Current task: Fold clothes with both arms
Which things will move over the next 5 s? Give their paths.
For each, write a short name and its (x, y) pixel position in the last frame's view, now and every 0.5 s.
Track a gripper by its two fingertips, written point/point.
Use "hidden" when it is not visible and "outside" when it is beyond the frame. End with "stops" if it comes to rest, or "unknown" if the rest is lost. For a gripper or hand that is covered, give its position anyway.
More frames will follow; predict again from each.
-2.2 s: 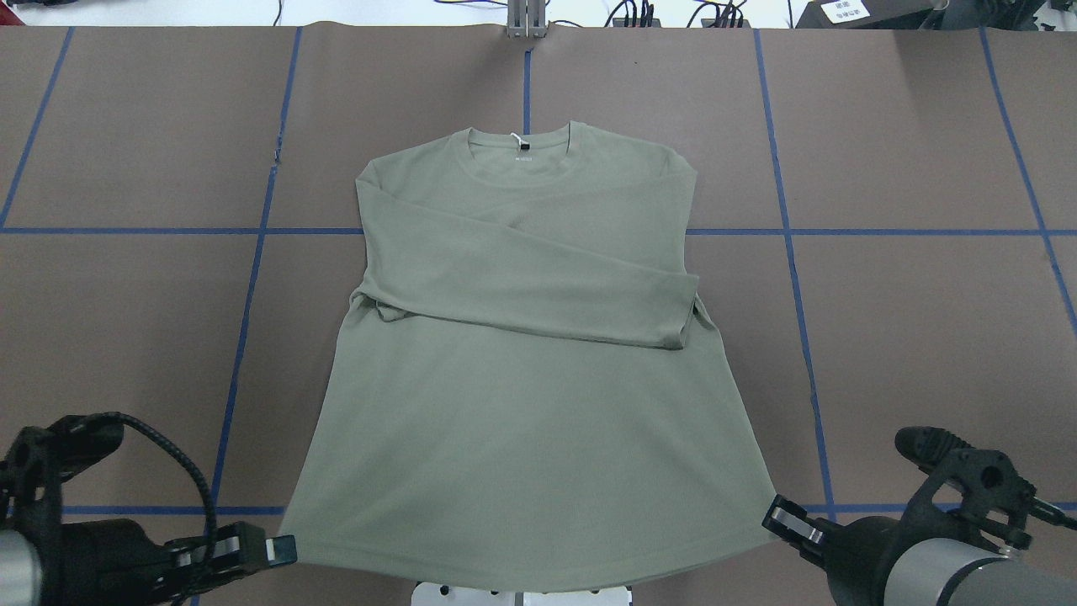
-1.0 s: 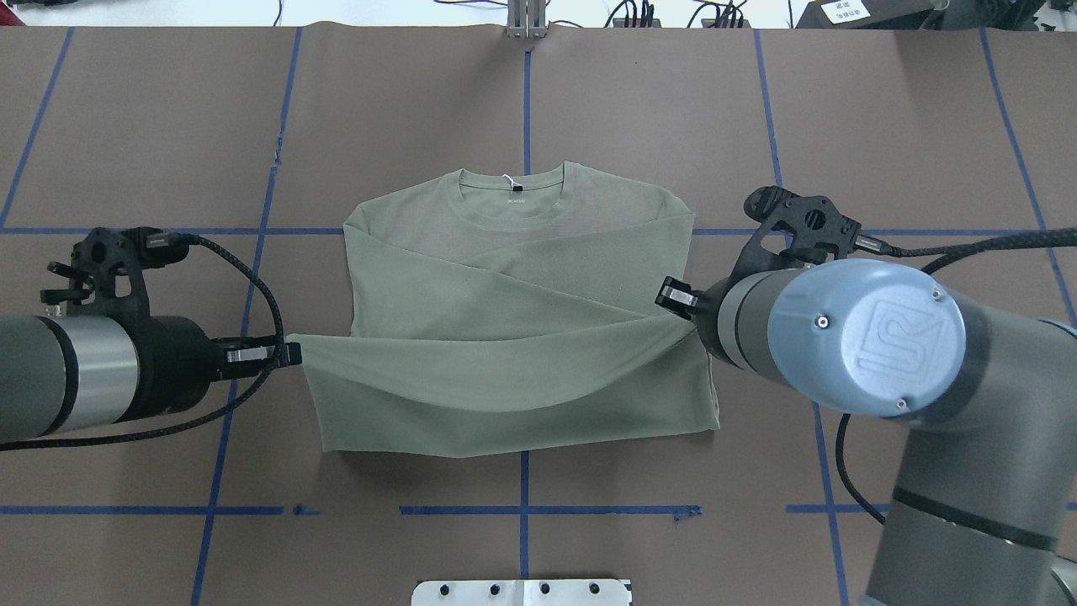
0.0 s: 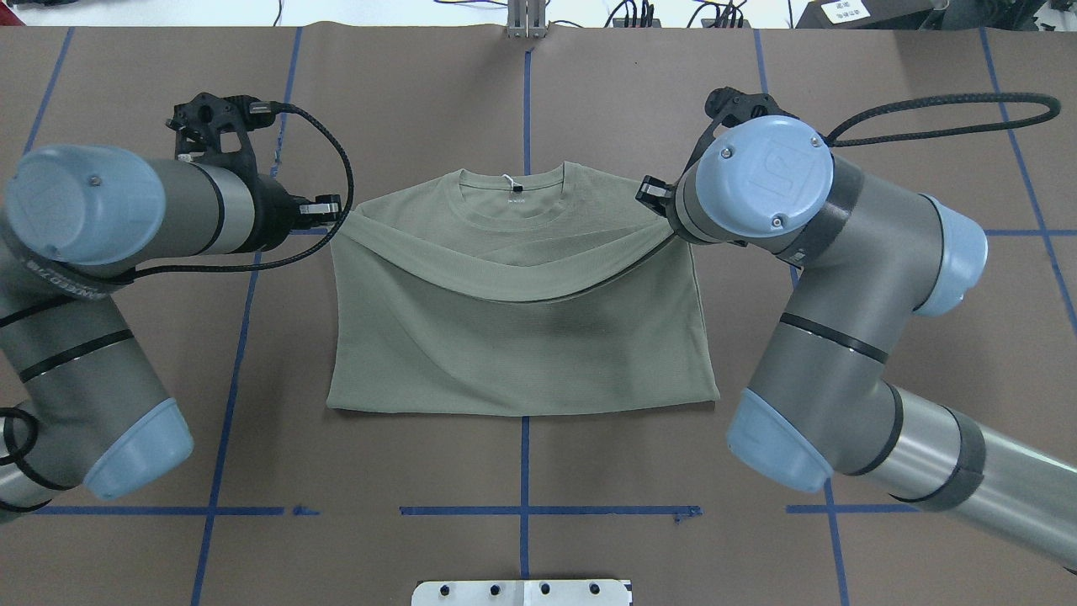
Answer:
robot's left gripper: (327, 216)/(328, 215) (337, 212)/(338, 212) (334, 201)/(335, 201) (335, 201)/(336, 201) (322, 199)/(355, 200) (295, 250)/(353, 248) (317, 336)/(360, 327) (333, 376)/(371, 368) (329, 382)/(365, 374) (347, 391)/(356, 389) (326, 398)/(327, 398)
robot's right gripper: (679, 218)/(680, 218) (661, 176)/(661, 177) (673, 157)/(673, 157) (679, 166)/(680, 166) (660, 162)/(689, 170) (655, 163)/(715, 177) stops

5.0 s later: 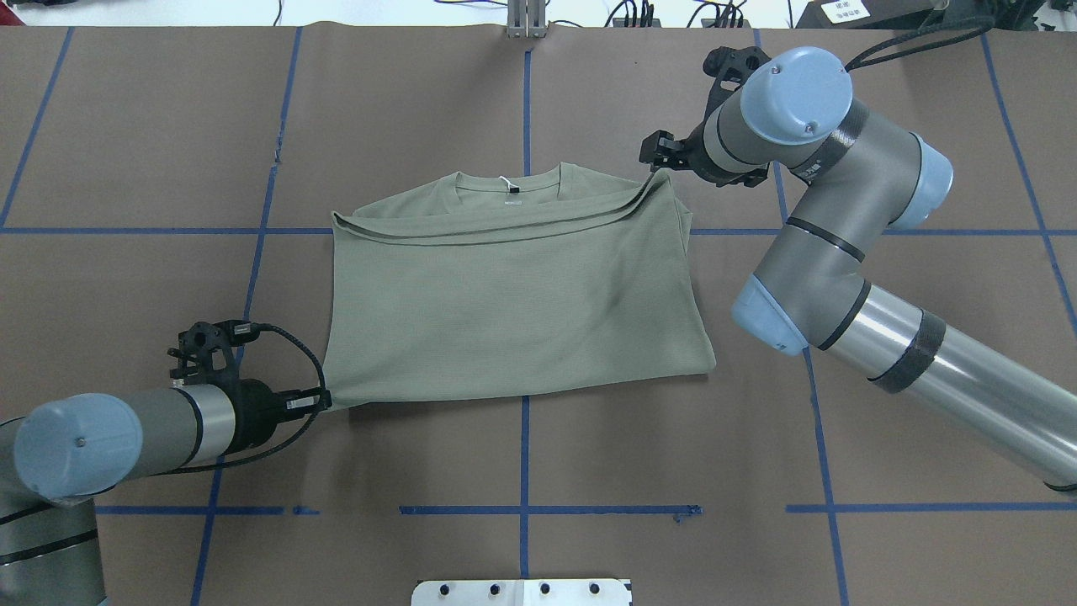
olive green long-sleeve shirt: (517, 290) (486, 296) (444, 268) (415, 239) (394, 219) (380, 205) stops
robot's left gripper: (330, 397)/(332, 397) (275, 363)/(277, 363) (245, 202)/(246, 202) (244, 84)/(245, 85) (221, 77)/(251, 89) (189, 104)/(242, 123) (192, 114)/(244, 130) stops
robot's right gripper: (655, 166)/(715, 180) (653, 167)/(713, 181) (644, 173)/(704, 189) (636, 177)/(696, 194) (602, 186)/(661, 207) (513, 166)/(561, 192) (475, 180)/(522, 204) (483, 196)/(524, 213) (488, 202)/(521, 214) (498, 206)/(511, 211) (504, 211)/(505, 211)

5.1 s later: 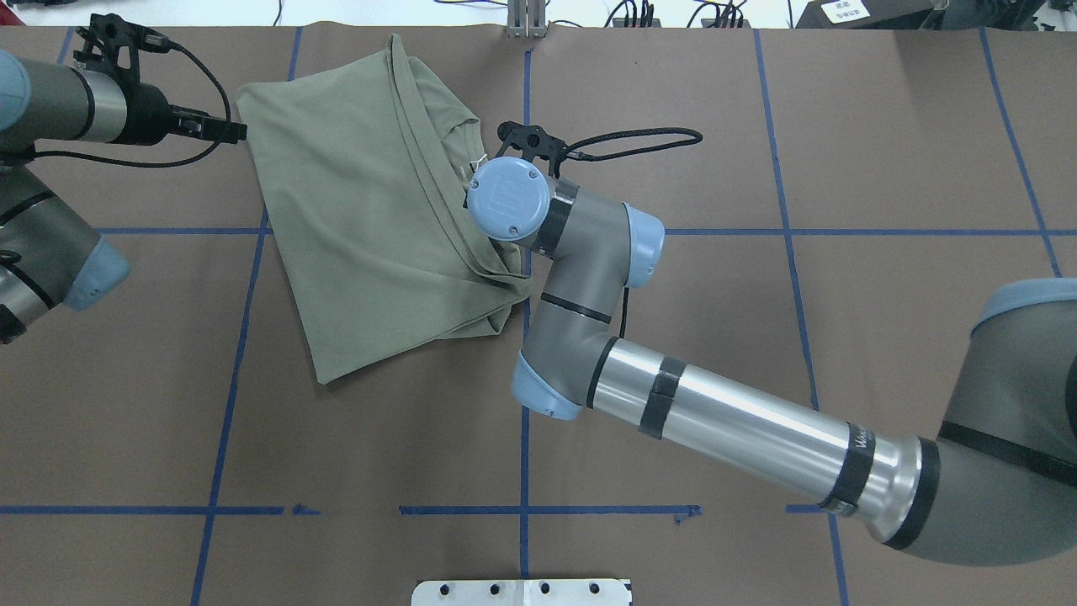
olive green long-sleeve shirt: (382, 207) (437, 252) (496, 302) (506, 308) (507, 308) (507, 308) (507, 308) (507, 308) (507, 308) (510, 308) (517, 309)
robot's right gripper: (510, 217)/(512, 218) (560, 290)/(562, 291) (621, 355)/(622, 356) (621, 362)/(644, 366) (575, 372)/(640, 372) (565, 420)/(623, 412) (571, 426)/(617, 418) (582, 426)/(608, 422) (596, 424)/(599, 423) (625, 413)/(626, 413) (651, 432)/(654, 432)

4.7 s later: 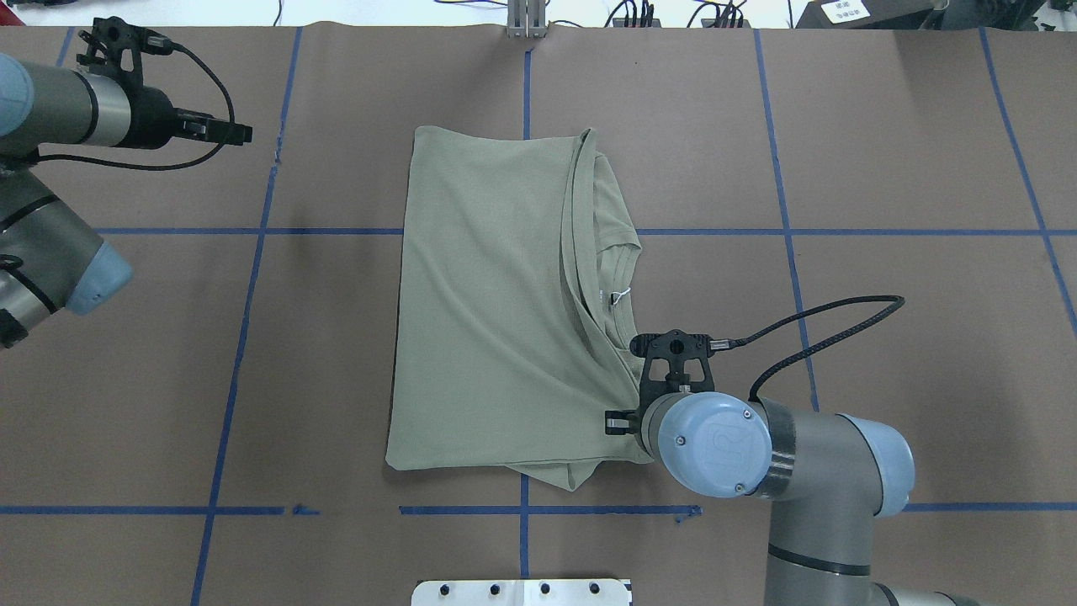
robot's left gripper: (199, 121)/(251, 135) (200, 122)/(252, 135) (208, 123)/(259, 135) (222, 132)/(272, 142) (223, 134)/(274, 144) (224, 135)/(274, 145) (228, 137)/(278, 147) (262, 172)/(311, 173) (306, 303)/(353, 291) (357, 401)/(402, 377) (380, 424)/(417, 397)
robot's right gripper: (643, 418)/(645, 418) (636, 434)/(662, 438) (597, 386)/(661, 398) (581, 278)/(643, 287) (573, 239)/(632, 244) (597, 236)/(654, 235) (644, 217)/(702, 209) (642, 225)/(700, 229) (647, 286)/(700, 309) (649, 337)/(697, 373) (642, 340)/(689, 379)

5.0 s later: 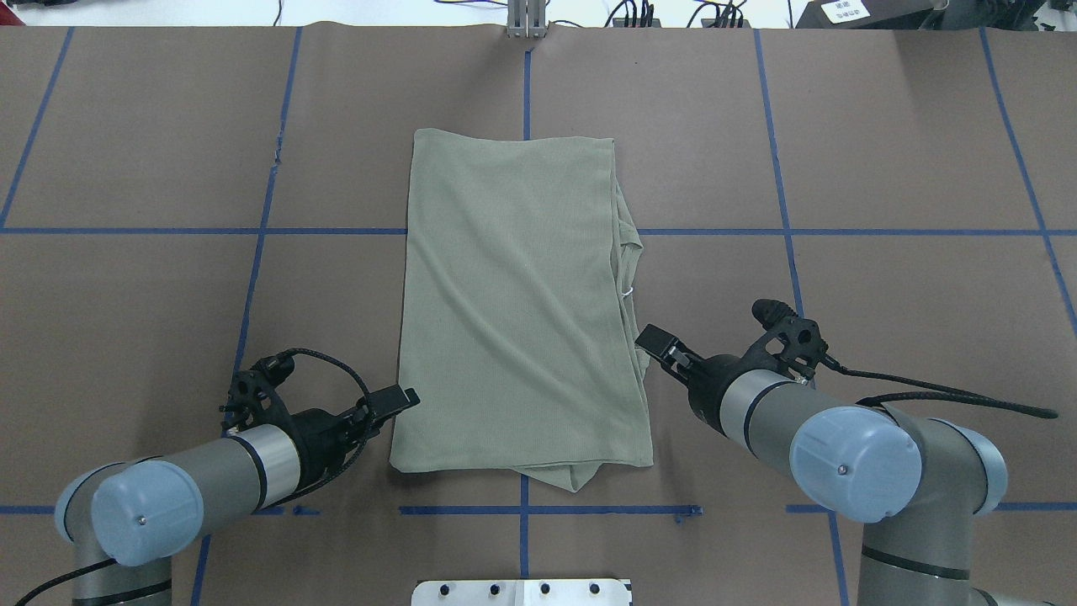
robot's left gripper: (378, 423)/(415, 395) (391, 436)/(428, 409) (394, 454)/(432, 429) (399, 458)/(435, 434) (422, 443)/(425, 441) stops
robot's right gripper: (643, 340)/(690, 379) (640, 340)/(687, 380) (637, 345)/(685, 383) (636, 347)/(683, 386) (627, 353)/(674, 392) (580, 401)/(630, 441) (576, 427)/(625, 464) (575, 428)/(620, 461) (573, 429)/(617, 460) (574, 430)/(613, 458) (582, 440)/(587, 444)

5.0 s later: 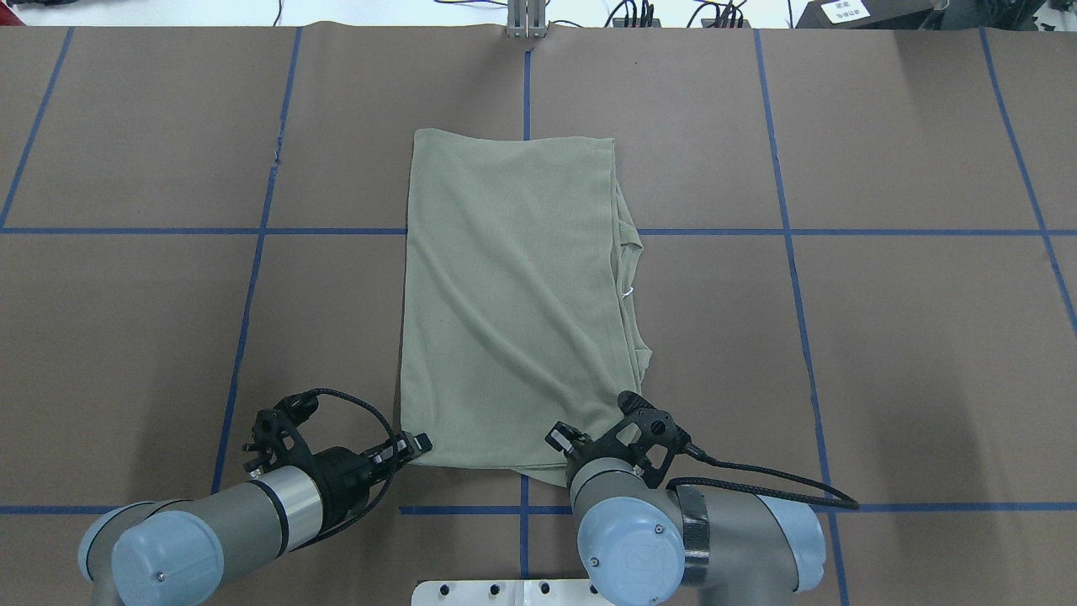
olive green long-sleeve shirt: (518, 310) (517, 311) (509, 353) (504, 349) (501, 342) (499, 332) (494, 322) (491, 315) stops
robot's left gripper: (427, 440)/(429, 439) (428, 442)/(430, 440) (417, 472)/(419, 470) (405, 472)/(407, 470) (414, 366)/(416, 366) (403, 289)/(405, 288) (395, 241)/(398, 240) (395, 234)/(398, 234) (366, 220)/(408, 216) (343, 211)/(403, 209) (342, 211)/(402, 209)
robot's right gripper: (581, 439)/(588, 445) (576, 438)/(579, 440) (590, 451)/(593, 454) (591, 443)/(595, 447) (571, 336)/(575, 339) (554, 267)/(557, 269) (546, 250)/(549, 253) (550, 244)/(554, 247) (523, 224)/(567, 250) (497, 277)/(553, 302) (507, 283)/(564, 302)

